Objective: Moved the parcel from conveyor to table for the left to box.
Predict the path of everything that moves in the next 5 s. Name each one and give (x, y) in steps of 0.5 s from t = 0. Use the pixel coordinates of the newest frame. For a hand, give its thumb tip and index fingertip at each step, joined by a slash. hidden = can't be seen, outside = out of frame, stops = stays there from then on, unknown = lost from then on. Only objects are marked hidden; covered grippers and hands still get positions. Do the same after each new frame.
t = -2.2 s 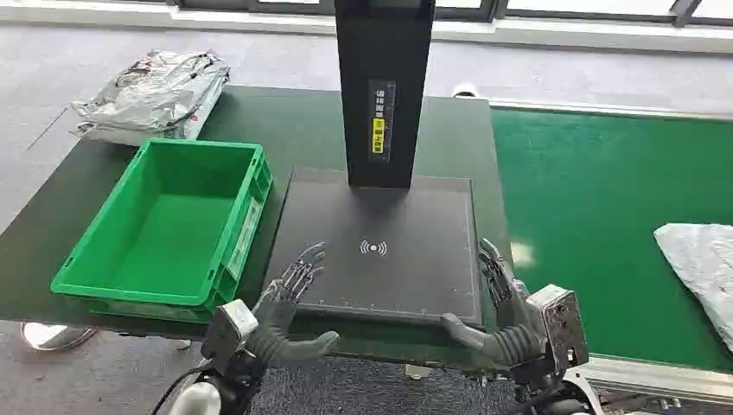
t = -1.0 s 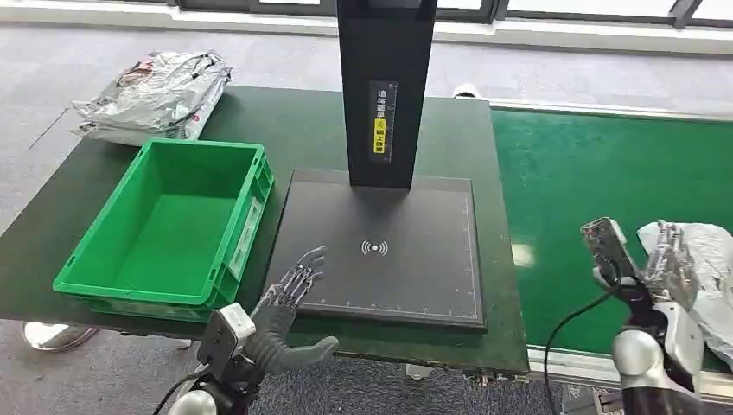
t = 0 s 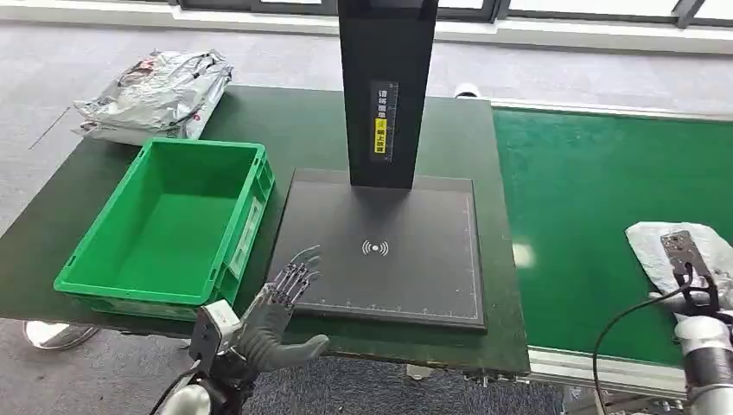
light grey poly mailer parcel: (693, 284) (688, 285) (683, 286) (676, 288) (668, 290) (660, 291) (652, 291) (645, 292) (637, 291) (625, 288) (611, 280)
right robot hand: (651, 297)/(710, 258) (652, 302)/(714, 266) (663, 321)/(716, 280) (665, 339)/(711, 292) (662, 336)/(705, 293) (662, 325)/(700, 288) (637, 299)/(697, 271) (639, 285)/(708, 260) (647, 314)/(700, 279) (626, 336)/(663, 294) (604, 333)/(629, 291)

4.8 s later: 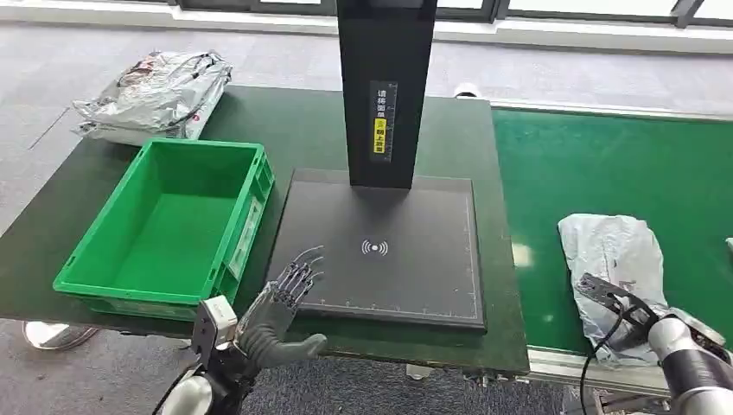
light grey poly mailer parcel: (615, 284) (604, 274) (593, 264) (595, 197) (519, 162) (432, 175) (382, 209) (373, 221) stops
white parcel with red and black print: (731, 244) (728, 248) (726, 251) (724, 254) (721, 258) (719, 261) (716, 264) (714, 267) (711, 271) (710, 274) (707, 276)
left robot hand: (324, 337)/(323, 246) (321, 340)/(318, 250) (317, 344)/(313, 253) (316, 345)/(309, 253) (324, 345)/(319, 251) (333, 345)/(331, 251) (338, 345)/(340, 252) (341, 345)/(342, 253) (341, 345)/(342, 253) (337, 351)/(332, 258) (339, 352)/(329, 261)
right robot hand: (607, 342)/(636, 296) (598, 321)/(618, 284) (590, 300)/(600, 273) (600, 258)/(613, 217) (537, 232)/(539, 191) (437, 238)/(437, 202) (370, 269)/(383, 223) (361, 284)/(361, 218) (360, 287)/(360, 221) (385, 266)/(408, 164) (437, 310)/(479, 202)

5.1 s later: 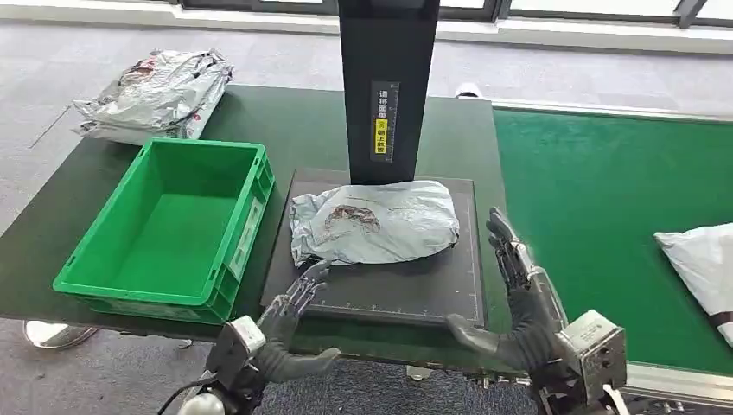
light grey poly mailer parcel: (373, 221) (373, 221) (373, 221) (371, 222) (365, 222) (358, 222) (348, 211) (295, 157) (169, 90) (122, 110) (158, 176)
white parcel with red and black print: (707, 276) (704, 279) (700, 282) (695, 286) (692, 287) (689, 288) (685, 289) (682, 290) (677, 289) (673, 289) (669, 289)
left robot hand: (339, 352)/(329, 261) (349, 288)/(351, 213) (364, 261)/(381, 228) (357, 239)/(371, 206) (348, 238)/(359, 214) (339, 240)/(348, 226) (323, 229)/(331, 212) (257, 176)/(247, 149) (120, 126)/(92, 97) (79, 143)/(47, 106) (121, 177)/(88, 119)
right robot hand: (448, 319)/(494, 210) (437, 329)/(473, 212) (429, 316)/(459, 205) (417, 323)/(441, 210) (414, 326)/(436, 210) (414, 328)/(435, 210) (419, 328)/(443, 213) (431, 328)/(464, 215) (447, 322)/(486, 213) stops

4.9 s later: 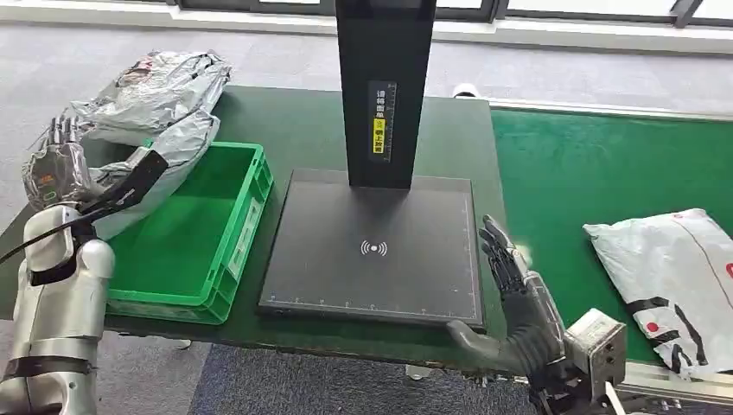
light grey poly mailer parcel: (151, 174) (186, 183) (207, 214) stops
white parcel with red and black print: (670, 289) (665, 289) (661, 288) (657, 288) (653, 289) (647, 288) (641, 287) (636, 286) (630, 285) (622, 285) (614, 284)
left robot hand: (112, 172)/(74, 117) (155, 195)/(140, 126) (208, 218)/(214, 117) (204, 213)/(195, 112) (216, 253)/(214, 155) (221, 274)/(224, 179) (223, 287)/(226, 191) (226, 293)/(228, 197) (231, 287)/(234, 197) (230, 282)/(230, 197) (226, 284)/(224, 201)
right robot hand: (449, 326)/(486, 217) (460, 322)/(499, 216) (465, 314)/(503, 213) (528, 238)/(585, 177) (589, 232)/(644, 178) (609, 254)/(666, 213) (599, 277)/(654, 254) (599, 296)/(643, 277) (606, 326)/(646, 290) (612, 321)/(647, 288) (613, 306)/(653, 274)

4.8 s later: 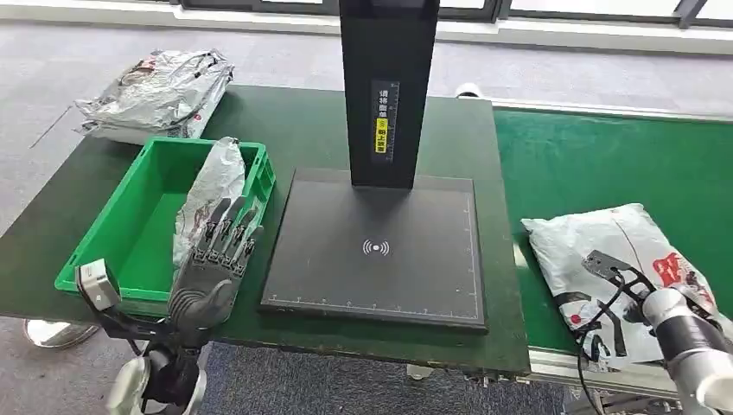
white parcel with red and black print: (617, 284) (610, 284) (603, 282) (595, 281) (590, 280) (586, 279) (581, 279) (578, 278) stops
white parcel with red logo: hidden hidden hidden hidden hidden hidden (730, 240) (728, 245) (725, 251) (723, 257) (721, 264)
left robot hand: (228, 282)/(228, 199) (223, 286)/(218, 202) (222, 287)/(216, 203) (228, 288)/(225, 204) (231, 288)/(230, 206) (233, 289)/(233, 208) (236, 292)/(233, 213) (236, 293)/(232, 217) (235, 293)/(232, 219) (240, 296)/(238, 221) (250, 300)/(250, 224)
right robot hand: (613, 315)/(647, 284) (615, 293)/(661, 259) (614, 287)/(664, 249) (595, 314)/(641, 274) (592, 321)/(630, 284) (595, 319)/(624, 287) (603, 311)/(622, 286) (607, 305)/(629, 278) (609, 280)/(651, 249) (585, 268)/(630, 233) (529, 271)/(562, 235)

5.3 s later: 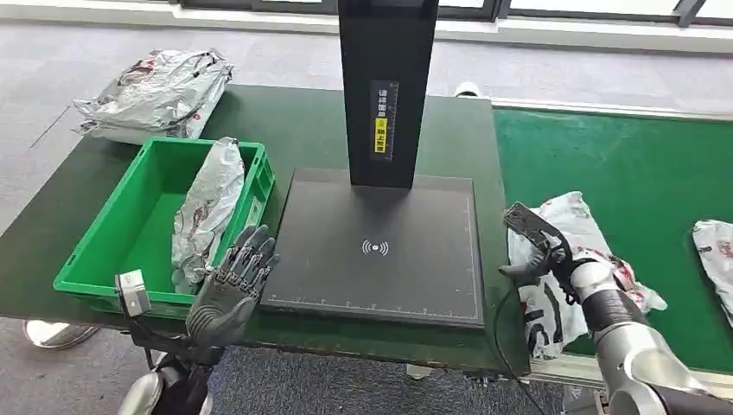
white parcel with red and black print: (576, 275) (566, 270) (566, 273) (568, 274) (567, 275) (567, 275) (563, 276) (559, 276) (555, 275) (550, 273) (544, 259)
white parcel with red logo: (719, 268) (717, 275) (715, 281) (712, 285) (709, 287) (706, 289) (701, 289) (697, 289) (691, 289) (685, 288) (679, 287)
left robot hand: (252, 300)/(253, 226) (252, 305)/(252, 232) (251, 306)/(251, 234) (250, 306)/(250, 234) (252, 307)/(253, 235) (254, 307)/(255, 236) (259, 303)/(260, 233) (263, 300)/(265, 231) (266, 301)/(268, 232) (263, 304)/(266, 234) (255, 306)/(252, 236)
right robot hand: (500, 269)/(538, 235) (496, 249)/(505, 231) (494, 241)/(498, 227) (499, 236)/(507, 217) (522, 238)/(541, 203) (544, 241)/(575, 189) (539, 267)/(575, 217) (533, 297)/(563, 251) (525, 301)/(543, 261) (515, 275)/(527, 238) (515, 233)/(531, 210)

